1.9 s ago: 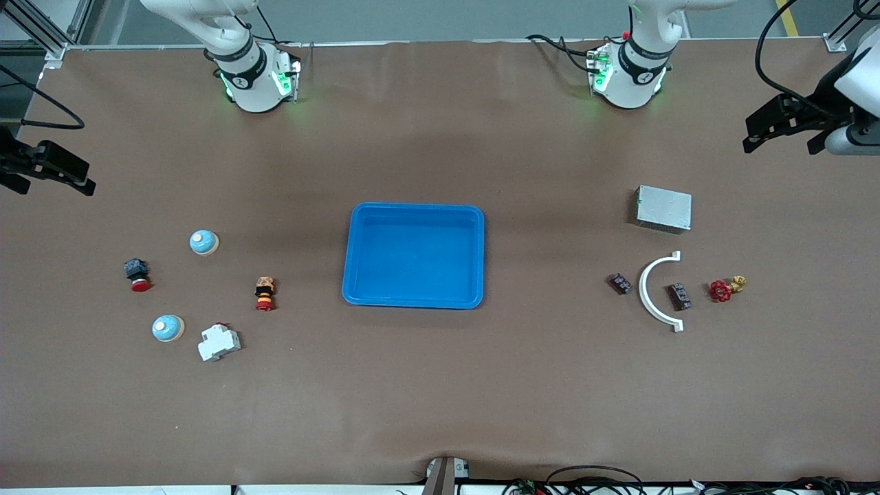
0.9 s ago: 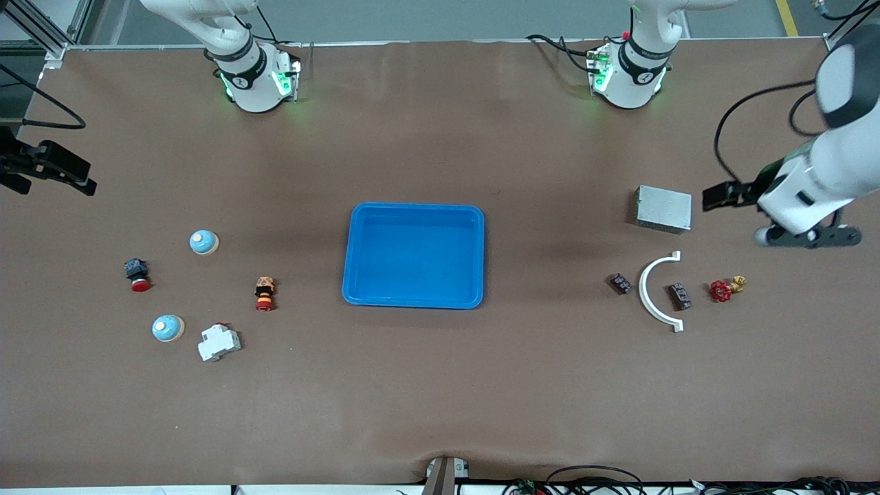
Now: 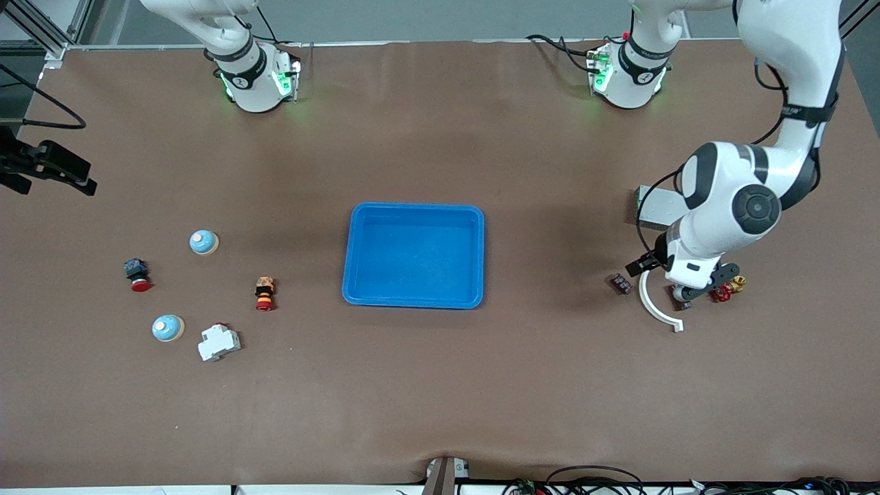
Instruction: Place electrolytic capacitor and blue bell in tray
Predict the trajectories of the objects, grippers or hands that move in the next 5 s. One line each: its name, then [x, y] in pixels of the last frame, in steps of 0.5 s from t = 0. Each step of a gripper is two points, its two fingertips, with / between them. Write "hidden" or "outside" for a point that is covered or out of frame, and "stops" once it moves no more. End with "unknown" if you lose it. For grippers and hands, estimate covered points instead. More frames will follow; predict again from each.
black electrolytic capacitor: [620, 283] [620, 283] [620, 283] [610, 281] [561, 272] [490, 250] [456, 243] stops
robot's left gripper: [632, 271]/[659, 256] [621, 284]/[643, 266] [617, 288]/[634, 272] [605, 287]/[613, 279] [556, 281]/[564, 272] [477, 255]/[486, 247] [447, 247]/[455, 239] [451, 252]/[467, 235] [502, 276]/[526, 249] [567, 288]/[595, 261] [648, 292]/[677, 269]
robot's right gripper: [32, 189]/[92, 190] [32, 189]/[92, 190] [32, 189]/[92, 190] [32, 189]/[92, 190] [32, 189]/[93, 190] [35, 190]/[95, 190] [116, 210]/[173, 203] [161, 223]/[214, 213] [181, 238]/[229, 230] [144, 223]/[188, 215] [135, 233]/[176, 224]

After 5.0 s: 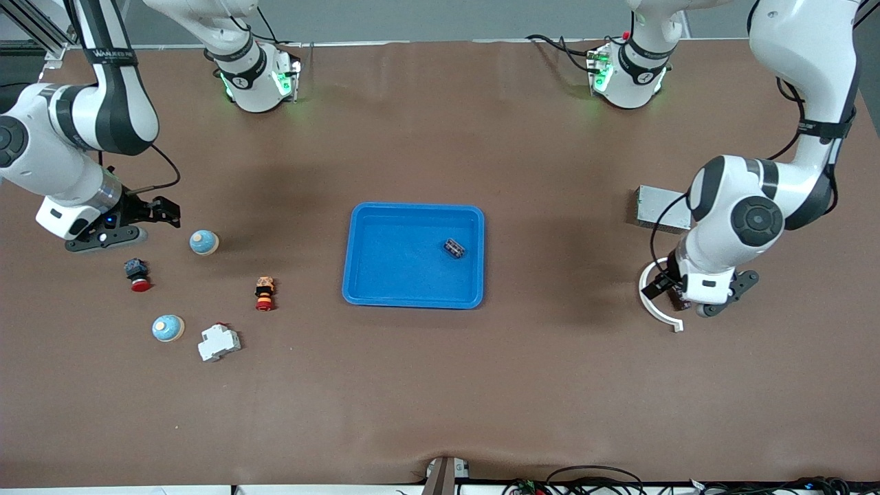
black electrolytic capacitor: [679, 296] [679, 296] [679, 296] [677, 297] [675, 297] [658, 293] [621, 287] [593, 277] [575, 273] [561, 266] [548, 261]
light blue bell: [204, 242] [204, 242] [204, 242] [204, 242] [203, 242] [202, 242] [202, 241] [206, 232] [258, 210] [354, 193] [401, 223]
robot's left gripper: [649, 292]/[678, 269] [663, 304]/[686, 286] [665, 305]/[687, 289] [669, 301]/[683, 291] [675, 303]/[685, 297] [655, 297]/[665, 291] [619, 290]/[629, 284] [592, 282]/[602, 274] [570, 278]/[579, 269] [557, 269]/[567, 261] [545, 266]/[554, 257]
robot's right gripper: [135, 233]/[176, 224] [156, 238]/[194, 229] [167, 247]/[203, 237] [176, 251]/[211, 240] [181, 253]/[214, 242] [190, 253]/[211, 246] [191, 253]/[212, 245] [193, 245]/[215, 236] [235, 221]/[260, 214] [346, 199]/[371, 198] [387, 225]/[410, 226]

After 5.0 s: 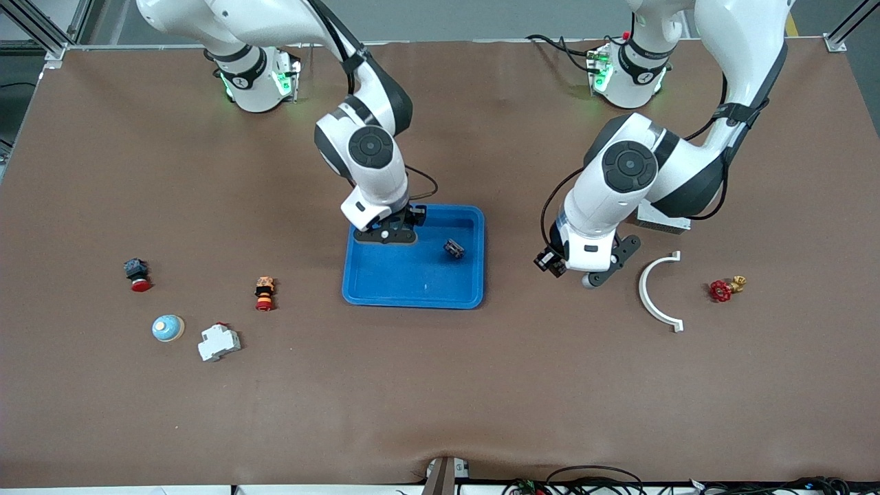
black electrolytic capacitor: [547, 261] [537, 260] [518, 254] [502, 252] [474, 260] [460, 270] [456, 275] stops
robot's left gripper: [544, 266]/[553, 257] [535, 265]/[544, 256] [515, 260]/[524, 251] [498, 255]/[507, 246] [469, 259]/[477, 249] [457, 274]/[464, 265] [449, 278]/[456, 269] [448, 295]/[466, 273] [501, 292]/[532, 265] [565, 273]/[605, 249] [636, 262]/[682, 243]
robot's right gripper: [387, 226]/[410, 227] [385, 238]/[407, 239] [385, 243]/[407, 243] [384, 242]/[406, 242] [378, 235]/[399, 235] [376, 235]/[400, 234] [346, 209]/[386, 210] [228, 215]/[274, 202] [118, 263]/[160, 238] [122, 314]/[156, 285] [124, 341]/[155, 309]

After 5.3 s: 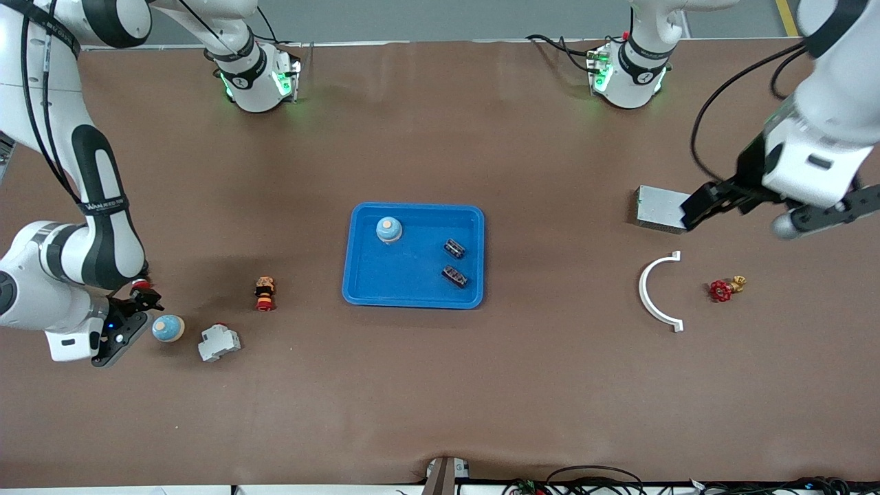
light blue bell: [168, 327] [168, 327] [168, 327] [169, 322] [170, 317] [196, 301] [270, 278] [329, 269] [352, 268] [375, 267] [383, 265]
robot's left gripper: [688, 225]/[739, 209] [732, 166]/[789, 157] [734, 155]/[792, 149] [735, 159]/[793, 153] stops
robot's right gripper: [129, 340]/[158, 309] [137, 342]/[165, 312] [145, 344]/[173, 315] [156, 342]/[180, 315] [162, 336]/[180, 316] [171, 310]/[194, 292] [265, 272]/[295, 264] [328, 268]/[357, 265] [354, 256]/[381, 253] [367, 259]/[393, 257] [373, 262]/[398, 260]

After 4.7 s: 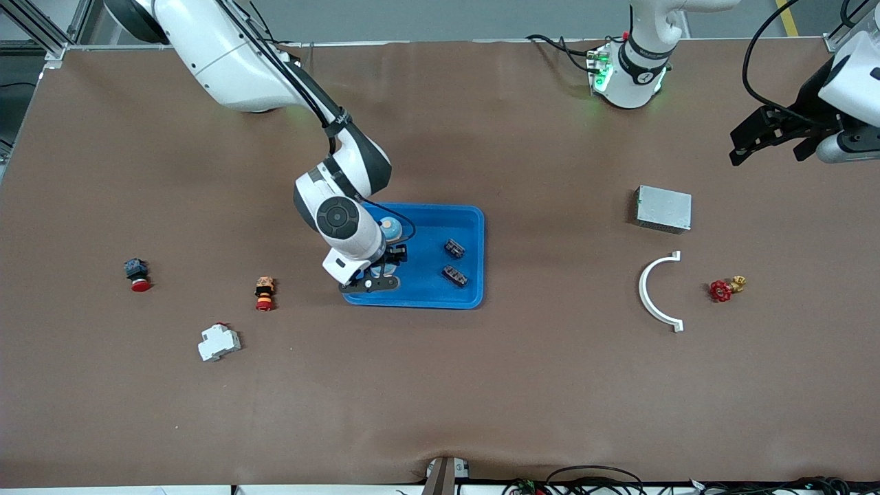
robot's right gripper: [372, 264]/[397, 261] [373, 262]/[397, 259] [372, 260]/[396, 258] [370, 260]/[397, 257] [354, 242]/[391, 237] [313, 223]/[356, 222] [194, 210]/[243, 213] [88, 211]/[139, 211] [62, 186]/[117, 187] [45, 195]/[103, 196] [41, 200]/[97, 201]

